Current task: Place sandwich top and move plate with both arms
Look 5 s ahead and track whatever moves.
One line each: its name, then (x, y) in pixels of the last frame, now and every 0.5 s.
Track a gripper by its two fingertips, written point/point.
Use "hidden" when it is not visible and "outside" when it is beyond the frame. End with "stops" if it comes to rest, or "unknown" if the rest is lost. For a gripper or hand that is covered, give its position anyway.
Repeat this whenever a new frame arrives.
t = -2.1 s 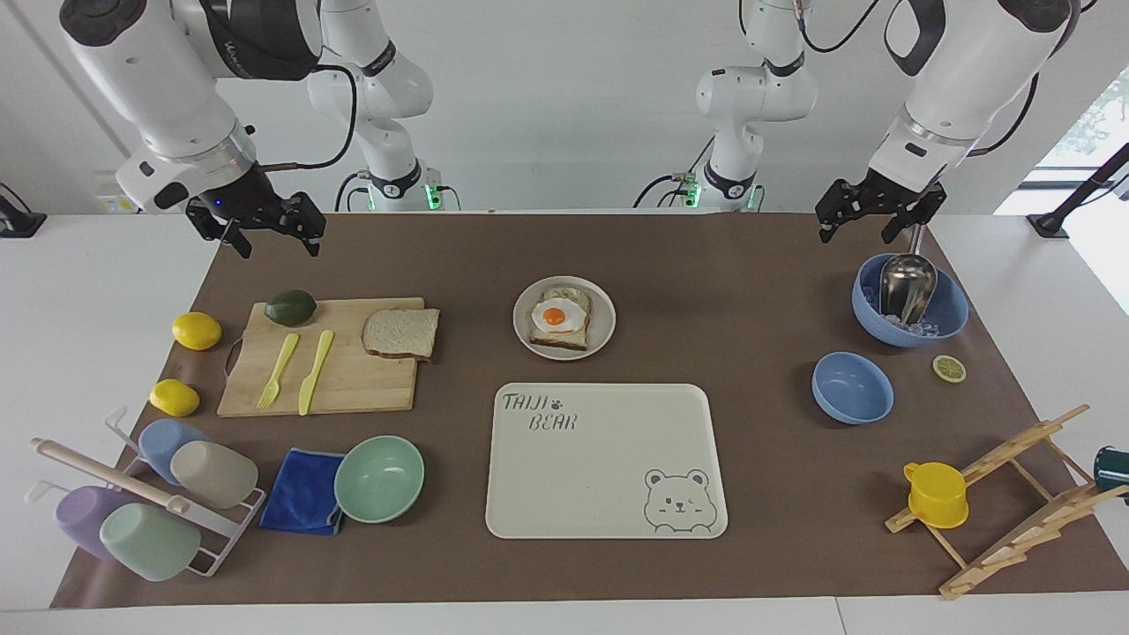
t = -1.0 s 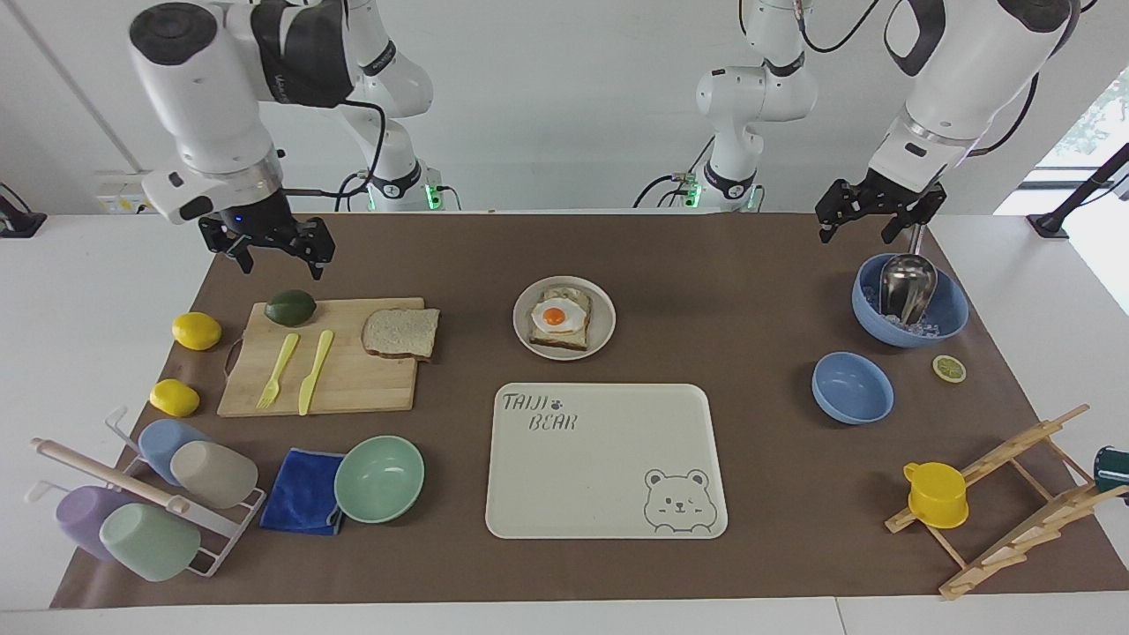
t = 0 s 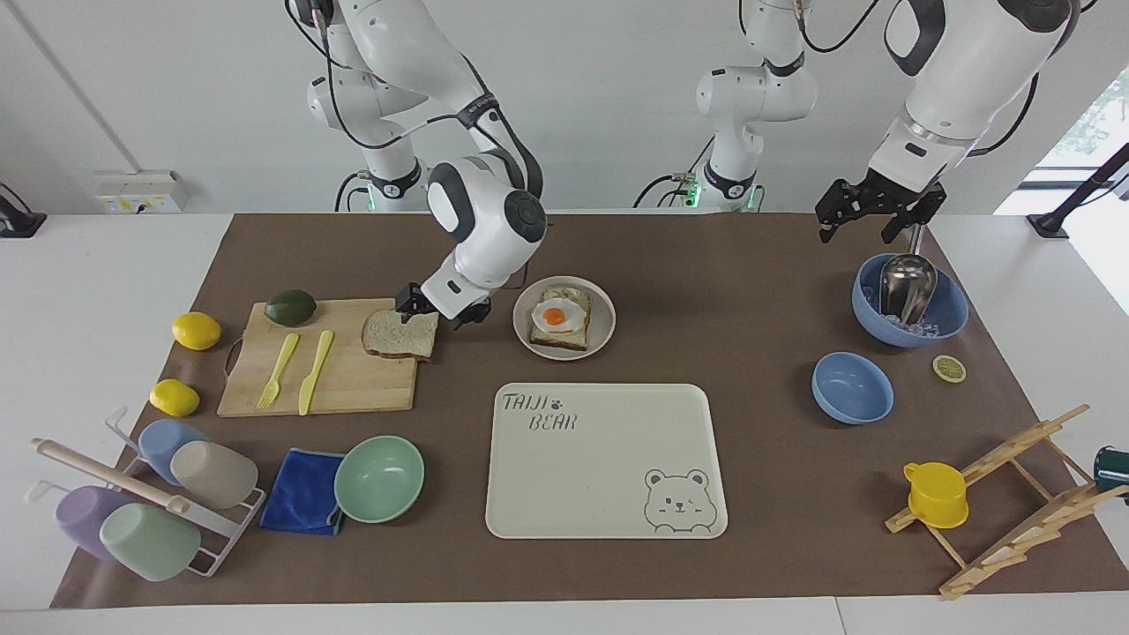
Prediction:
plain bread slice: (400, 332) (400, 332) (400, 332) (400, 332) (400, 329) (404, 325) (443, 299) (494, 296) (542, 302) stops
robot's right gripper: (405, 320)/(452, 326) (404, 337)/(450, 343) (405, 336)/(445, 341) (406, 335)/(438, 338) (416, 333)/(429, 335) (420, 320)/(426, 321) (456, 291)/(460, 292) (515, 281)/(519, 282) (551, 287)/(555, 288) (557, 293)/(562, 293) (558, 293)/(563, 293)

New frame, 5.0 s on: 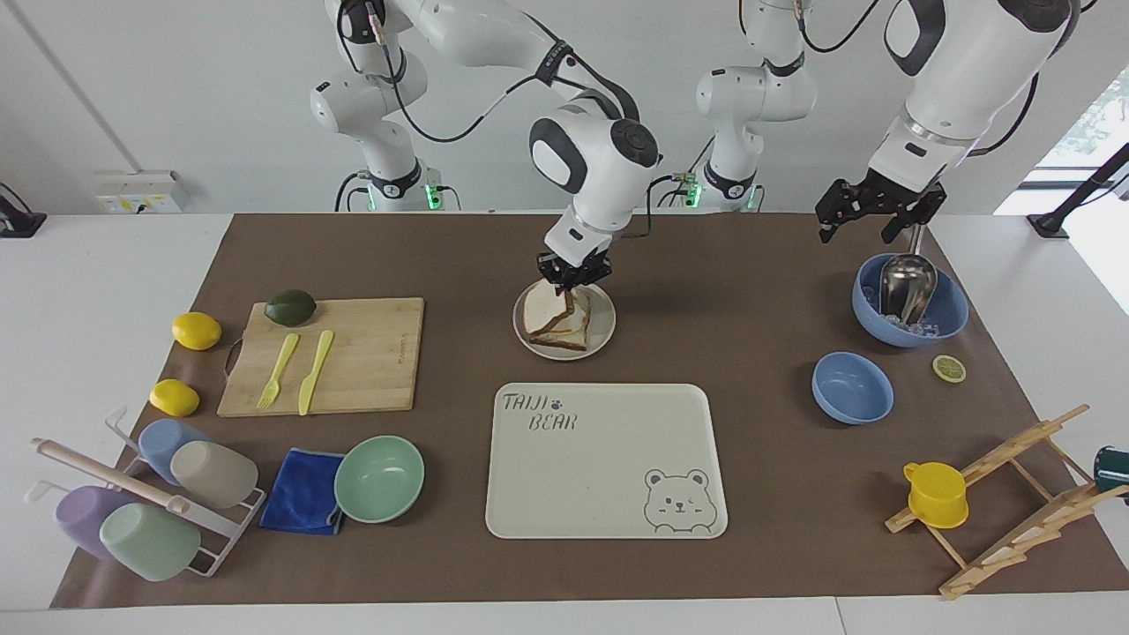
robot's left gripper: (828, 237)/(886, 237) (828, 237)/(886, 237) (828, 237)/(886, 237) (828, 237)/(886, 236) (827, 237)/(884, 237) (795, 248)/(847, 251) (722, 274)/(771, 281) (657, 313)/(704, 318) (629, 317)/(672, 322) (614, 321)/(652, 326) (611, 319)/(639, 322)
robot's right gripper: (558, 293)/(563, 293) (569, 299)/(574, 299) (568, 309)/(590, 309) (567, 307)/(603, 307) (471, 311)/(524, 315) (360, 268)/(419, 272) (300, 252)/(360, 253) (294, 246)/(354, 246) (287, 245)/(347, 247) (278, 246)/(338, 248) (245, 246)/(306, 248)

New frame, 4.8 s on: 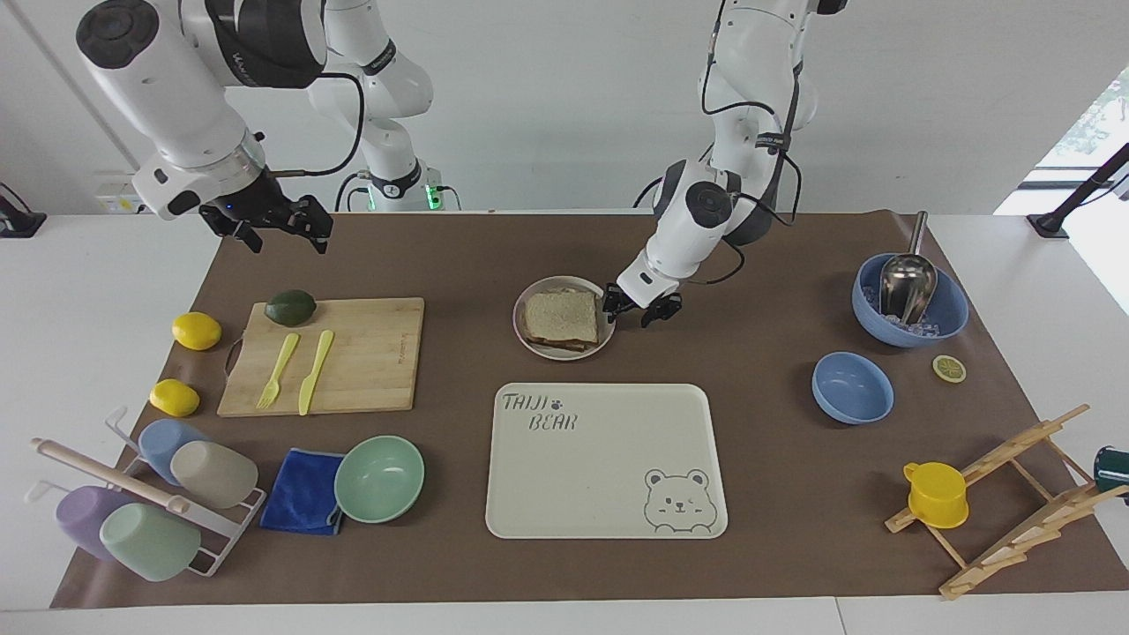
plain bread slice: (561, 316) (561, 316) (561, 316) (559, 317) (565, 321) (583, 331) (607, 364) (607, 414) (598, 442) stops
small white plate: (564, 317) (564, 317) (564, 317) (563, 319) (567, 322) (587, 331) (608, 361) (607, 409) (597, 438) stops
toast with fried egg: (559, 317) (559, 317) (559, 317) (558, 319) (563, 322) (582, 331) (603, 362) (603, 411) (595, 439) stops
robot's left gripper: (611, 319)/(641, 324) (609, 317)/(634, 320) (606, 317)/(622, 318) (608, 316)/(611, 316) (612, 318)/(613, 318) (635, 320)/(637, 320) (664, 343)/(666, 343) (658, 394)/(660, 394) (649, 422)/(650, 421) (642, 424)/(659, 421) (692, 416)/(734, 407)
robot's right gripper: (261, 247)/(321, 248) (241, 246)/(302, 247) stops

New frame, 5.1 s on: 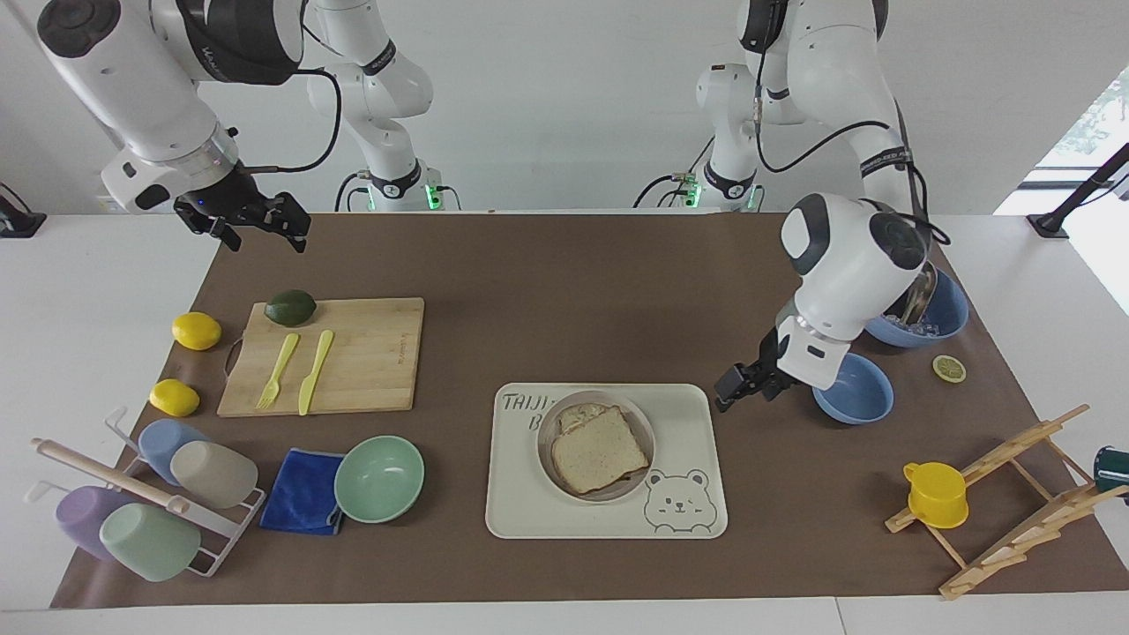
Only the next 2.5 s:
robot's left gripper: (726, 405)/(768, 395) (811, 345)/(859, 331) (845, 269)/(898, 260) (832, 229)/(886, 223) (834, 246)/(889, 242) (827, 247)/(882, 244)

